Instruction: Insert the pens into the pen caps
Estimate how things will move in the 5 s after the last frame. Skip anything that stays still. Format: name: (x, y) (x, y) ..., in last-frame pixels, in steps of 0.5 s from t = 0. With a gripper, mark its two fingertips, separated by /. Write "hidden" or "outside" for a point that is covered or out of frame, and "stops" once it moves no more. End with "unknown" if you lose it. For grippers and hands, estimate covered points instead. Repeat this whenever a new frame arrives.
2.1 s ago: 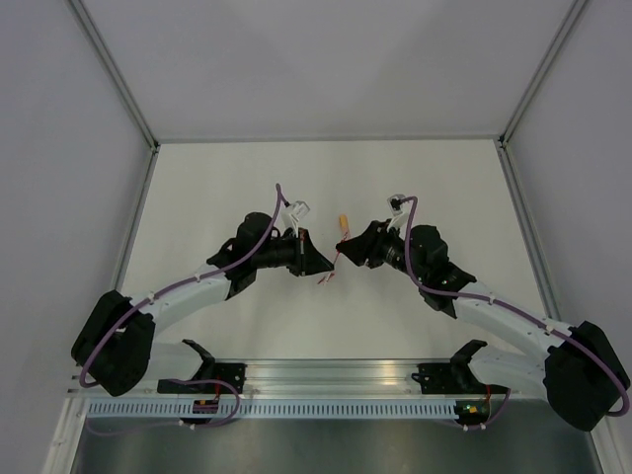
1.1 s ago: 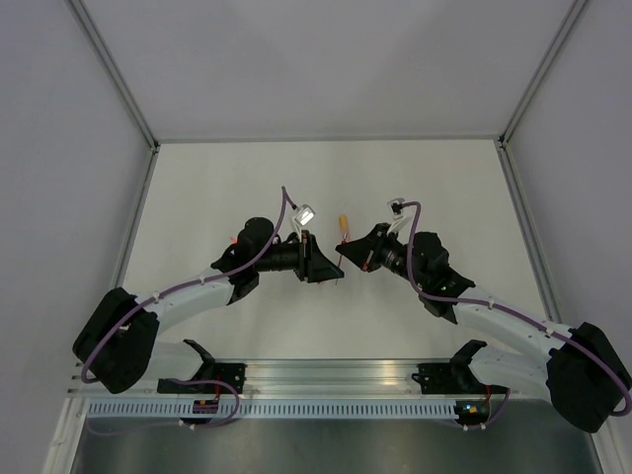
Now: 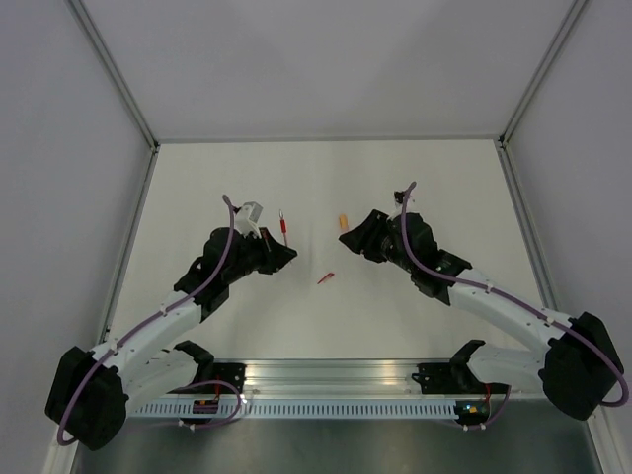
red pen: (285, 236) (257, 232) (252, 233) (249, 233) (249, 233) (250, 234) (263, 237) (282, 245) (294, 256) (298, 259) (300, 260)
red pen cap with clip: (326, 278) (326, 278) (326, 278) (326, 278) (326, 278) (327, 276) (330, 267) (332, 243) (321, 211) (305, 214) (299, 219)
robot's left gripper: (295, 252)/(295, 252) (268, 244)/(268, 244) (261, 243)/(261, 243) (261, 244)/(261, 244) (261, 244)/(261, 244) (261, 244)/(261, 244) (268, 247)/(268, 247) (295, 258)/(295, 258) (307, 272)/(307, 272) (309, 275)/(309, 275) (311, 279)/(311, 279)
robot's right gripper: (342, 237)/(353, 242) (337, 250)/(348, 259) (337, 270)/(346, 278) (329, 271)/(338, 278) (329, 272)/(334, 277) (333, 271)/(333, 271) (335, 269)/(335, 269) (335, 234)/(335, 234) (327, 204)/(327, 204) (307, 209)/(307, 209) (303, 212)/(303, 212)

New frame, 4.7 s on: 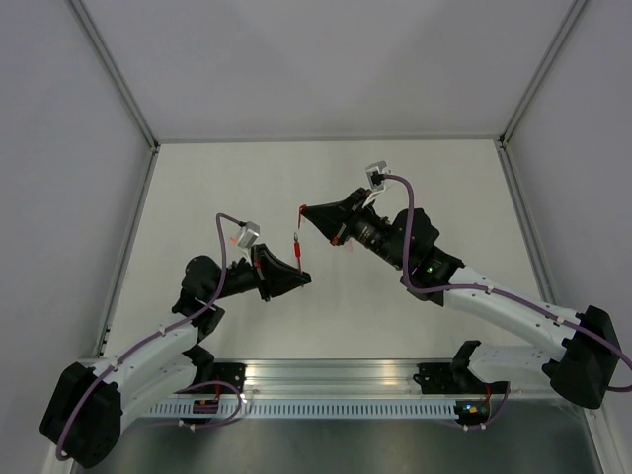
red pen: (299, 260) (300, 261) (301, 261) (301, 261) (301, 261) (301, 262) (302, 263) (304, 267) (308, 264) (313, 257) (316, 252)
red pen cap with clip: (301, 216) (298, 220) (298, 227) (298, 236) (298, 238) (298, 240) (299, 241) (302, 245) (307, 242) (314, 234) (316, 228)
robot's left gripper: (310, 277)/(310, 277) (312, 279)/(312, 279) (312, 280)/(312, 280) (312, 280)/(312, 280) (312, 282)/(312, 282) (312, 282)/(312, 282) (312, 282)/(312, 282) (313, 286)/(313, 286) (317, 278)/(317, 278) (319, 272)/(319, 272) (322, 269)/(322, 269)
robot's right gripper: (305, 209)/(305, 209) (302, 213)/(302, 213) (301, 219)/(301, 219) (300, 227)/(300, 227) (300, 235)/(301, 234) (294, 228)/(306, 221) (294, 228)/(298, 226) (297, 236)/(297, 236) (303, 228)/(304, 228) (309, 222)/(310, 222) (313, 223)/(314, 223)

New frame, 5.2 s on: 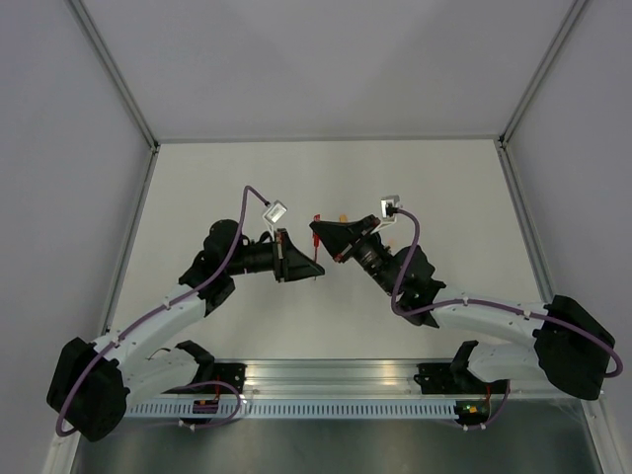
red pen: (316, 251) (315, 261) (329, 257) stops
red pen cap with clip: (316, 226) (314, 238) (325, 235) hidden (322, 242) stops
slim orange highlighter: hidden hidden (243, 248) hidden hidden hidden (243, 248) (243, 248) (243, 248) (251, 256) (305, 266)
robot's left gripper: (323, 266)/(323, 266) (315, 250)/(320, 257) (291, 252)/(310, 255) (262, 250)/(287, 246) (256, 253)/(281, 248) (243, 255)/(266, 239) (241, 255)/(257, 239) (247, 261)/(256, 252) (253, 255)/(254, 254) (264, 260)/(264, 260) (320, 278)/(320, 278)
robot's right gripper: (312, 225)/(312, 225) (311, 235)/(312, 235) (324, 232)/(324, 232) (320, 234)/(320, 234) (321, 230)/(330, 230) (339, 229)/(349, 228) (346, 249)/(355, 248) (346, 246)/(355, 245) (346, 247)/(355, 245) (345, 249)/(356, 248) (339, 258)/(350, 253)

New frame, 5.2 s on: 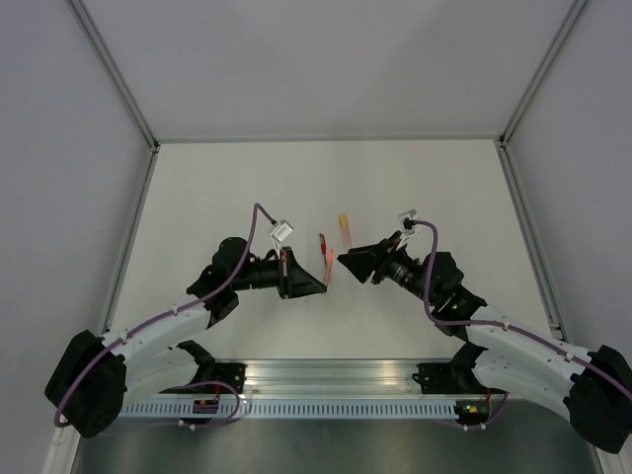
slim orange highlighter: (329, 270) (334, 274) (335, 276) (335, 277) (337, 269) (310, 249) (290, 241) (276, 238) stops
robot's left gripper: (326, 287)/(326, 287) (332, 291)/(332, 291) (333, 291)/(333, 291) (336, 288)/(337, 291) (339, 284)/(339, 284) (315, 262)/(315, 262) (297, 252)/(297, 252) (282, 248)/(282, 248) stops
robot's right gripper: (339, 256)/(349, 250) (337, 258)/(345, 251) (335, 258)/(335, 258) (336, 260)/(336, 260) (334, 263)/(339, 257) (363, 218)/(375, 220) (361, 213)/(377, 210) (390, 219)/(398, 198) (395, 236)/(395, 226) (391, 243)/(390, 233) (386, 250)/(385, 241)

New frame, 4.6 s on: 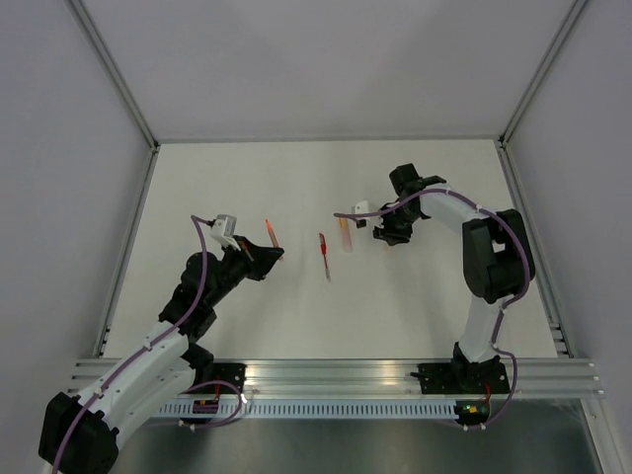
slim orange highlighter: (274, 239) (274, 239) (274, 239) (279, 241) (288, 245) (323, 266) (330, 273) (334, 275) stops
translucent orange cap: (391, 244) hidden hidden hidden hidden hidden (360, 234) (350, 241) (344, 245) stops
robot's left gripper: (281, 249)/(281, 249) (281, 249)/(281, 249) (281, 249)/(281, 249) (282, 249)/(282, 249) (294, 257)/(294, 257) (327, 279)/(327, 279) (331, 286)/(331, 286) (337, 288)/(337, 288) stops
robot's right gripper: (390, 245)/(389, 235) (387, 250)/(385, 241) (385, 241)/(385, 241) (373, 207)/(373, 207) (349, 179)/(349, 179) (361, 214)/(361, 214) (360, 235)/(360, 235) (350, 238)/(350, 238) (344, 242)/(344, 242) stops

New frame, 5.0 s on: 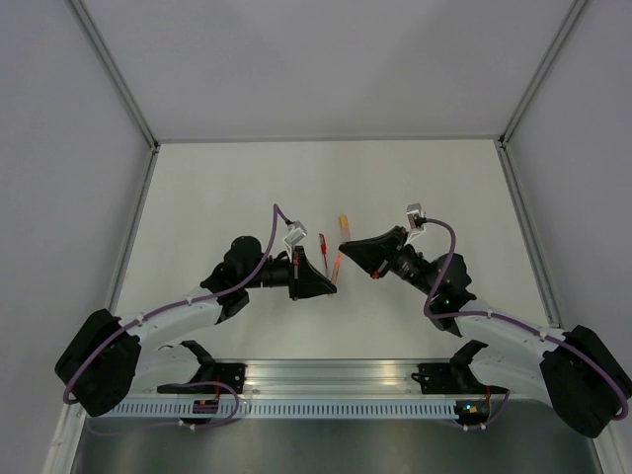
slim orange highlighter: (335, 275) (335, 274) (333, 274) (322, 275) (314, 271) (315, 269) (316, 268) (317, 270) stops
translucent orange cap: (341, 248) (340, 248) (337, 248) (323, 254) (312, 252) (313, 248) (314, 248) hidden hidden hidden hidden
robot's left gripper: (336, 288)/(336, 288) (336, 288)/(336, 288) (335, 286)/(335, 286) (326, 287)/(326, 287) (317, 286)/(317, 286) (319, 282)/(319, 282) (321, 281)/(321, 281) stops
robot's right gripper: (341, 245)/(341, 245) (340, 243)/(340, 243) (337, 248)/(337, 248) (321, 255)/(321, 255) (312, 256)/(312, 256) (311, 265)/(316, 257) (311, 259)/(323, 245) (305, 245)/(310, 239) (307, 247)/(307, 247) (309, 246)/(309, 246) (313, 246)/(313, 246)

